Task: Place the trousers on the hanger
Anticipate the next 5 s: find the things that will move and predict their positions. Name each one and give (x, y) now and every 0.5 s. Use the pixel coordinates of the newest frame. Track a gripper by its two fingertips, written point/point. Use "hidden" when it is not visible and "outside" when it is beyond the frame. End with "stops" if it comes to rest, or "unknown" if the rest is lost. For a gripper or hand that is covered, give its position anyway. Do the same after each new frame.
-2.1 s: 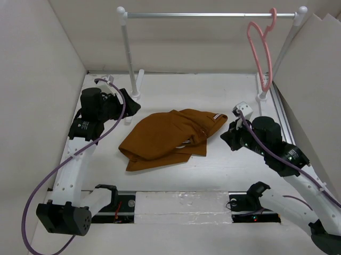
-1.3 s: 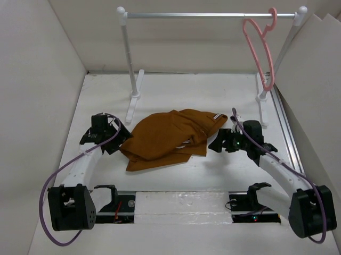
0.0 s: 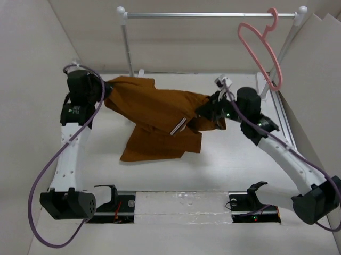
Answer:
brown trousers: (161, 118) (164, 121) (185, 134) (188, 134) (188, 134) (190, 130) (192, 123) (198, 132) (198, 132) (198, 131) (201, 126)
robot's left gripper: (110, 86)/(111, 84) (112, 84)/(117, 81) (126, 124)/(140, 118) (114, 146)/(128, 133) (112, 150)/(125, 134) (121, 133)/(122, 132) (101, 90)/(109, 87) (104, 119)/(121, 111) (107, 124)/(123, 116) (116, 125)/(117, 124) (103, 95)/(105, 94)
robot's right gripper: (197, 109)/(197, 109) (223, 108)/(223, 108) (238, 128)/(250, 129) (235, 150)/(249, 152) (234, 146)/(248, 150) (237, 149)/(237, 149) (240, 142)/(240, 142) (257, 138)/(261, 140) (243, 136)/(254, 137) (218, 155)/(225, 153) (212, 159)/(218, 157)

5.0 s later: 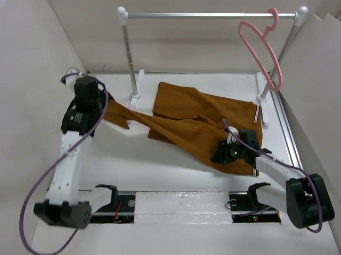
brown trousers: (201, 126) (198, 130) (198, 130) (198, 130) (198, 130) (198, 130) (198, 130) (197, 131) (196, 132) (193, 140) (190, 146)
robot's left gripper: (103, 95)/(104, 94) (97, 152)/(105, 136) (110, 126)/(124, 118) (135, 124)/(148, 125) (134, 127)/(136, 127) (122, 117)/(128, 116) (124, 135)/(139, 134) (128, 134)/(129, 133) (115, 123)/(117, 122) (68, 142)/(74, 128) (117, 119)/(125, 111)
robot's right gripper: (212, 159)/(218, 157) (212, 158)/(217, 157) (216, 159)/(216, 159) (206, 162)/(212, 160) (207, 163)/(212, 161) (207, 163)/(212, 161) (202, 166)/(210, 161) (195, 166)/(203, 157) (175, 163)/(178, 158) (190, 179)/(190, 179) (188, 163)/(188, 163)

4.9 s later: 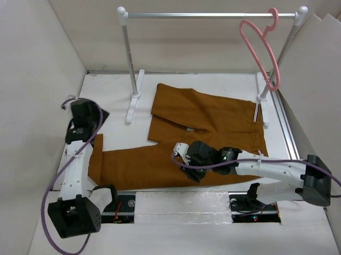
brown trousers: (190, 146) (189, 146) (189, 146) (189, 147) (182, 141) (179, 144) (180, 146) stops
robot's left gripper: (99, 121)/(106, 112) (144, 136)/(155, 129) (152, 128)/(157, 125) (151, 126)/(152, 125) (110, 69)/(111, 68) (90, 84)/(92, 84) (86, 94)/(103, 88) (164, 113)/(166, 113) (202, 153)/(204, 154) (192, 163)/(194, 164) (189, 164)/(191, 165)
robot's right gripper: (189, 176)/(192, 169) (181, 125)/(188, 118) (183, 126)/(188, 121) (193, 118)/(193, 118) (212, 128)/(212, 128) (210, 134)/(210, 134) (200, 136)/(209, 130) (250, 123)/(254, 123) (253, 144)/(262, 150) (243, 158)/(250, 163) (258, 133)/(270, 139)

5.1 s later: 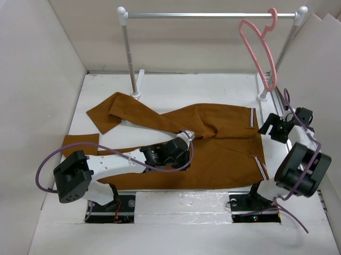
brown trousers: (180, 147) (180, 147) (178, 149) (198, 143) stops
robot's left gripper: (189, 165)/(190, 165) (188, 167)/(189, 167) (187, 166)/(188, 167) (179, 160)/(189, 164) (126, 131)/(139, 124) (120, 144)/(128, 137) (101, 137)/(106, 125) (102, 131)/(106, 121) (98, 128)/(98, 126) (89, 118)/(90, 116) (95, 120)/(97, 118)
robot's right gripper: (258, 132)/(270, 138) (250, 128)/(258, 132) (250, 133)/(250, 133) (282, 123)/(288, 127) (255, 118)/(255, 118) (188, 165)/(193, 161) (173, 185)/(176, 180) (175, 181)/(178, 176) (195, 155)/(199, 152) (201, 158)/(205, 154) (204, 156)/(204, 156)

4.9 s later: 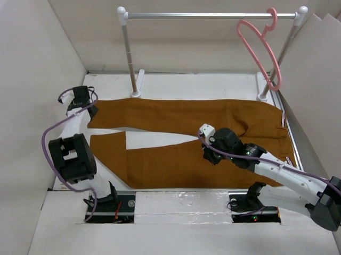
brown trousers: (197, 142) (197, 142) (197, 142) (197, 142) (201, 141) (203, 140) (199, 131) (198, 133) (197, 133) (198, 134) (199, 136)
robot's left gripper: (86, 122)/(92, 114) (116, 142)/(124, 139) (119, 141)/(127, 138) (122, 137)/(123, 136) (100, 117)/(101, 116) (82, 114)/(84, 112) (75, 103)/(77, 102) (103, 113)/(105, 112) (116, 119)/(118, 119) (115, 122)/(116, 121) (116, 125)/(118, 125)
robot's right gripper: (203, 156)/(203, 156) (205, 154)/(206, 153) (202, 158)/(204, 154) (202, 157)/(205, 154) (213, 156)/(221, 153) (238, 149)/(240, 149) (224, 135)/(227, 135) (248, 138)/(255, 141) (265, 163)/(272, 169) (277, 151)/(283, 157) (290, 167)/(295, 174)

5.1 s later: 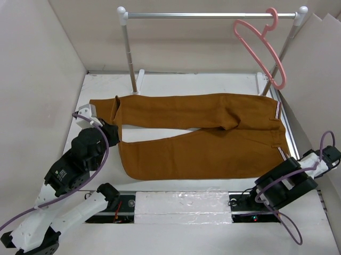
brown trousers: (199, 137) (199, 137) (199, 138) (199, 138) (199, 138) (202, 137) (201, 135) (196, 127) (194, 118) (192, 114) (192, 115)
robot's left gripper: (116, 126)/(118, 125) (116, 126)/(118, 126) (112, 122)/(114, 122) (111, 121)/(113, 121) (110, 120)/(112, 119) (85, 112)/(87, 111) (95, 111)/(97, 110) (77, 124)/(78, 122) (79, 105)/(80, 104) (81, 96)/(84, 95) (79, 123)/(90, 111)
robot's right gripper: (289, 171)/(294, 179) (286, 170)/(289, 176) (287, 169)/(291, 175) (289, 165)/(293, 171) (288, 166)/(292, 172) (296, 161)/(296, 161) (300, 130)/(300, 130) (295, 120)/(295, 120) (293, 100)/(293, 100) (279, 93)/(280, 93) (276, 86)/(285, 92)

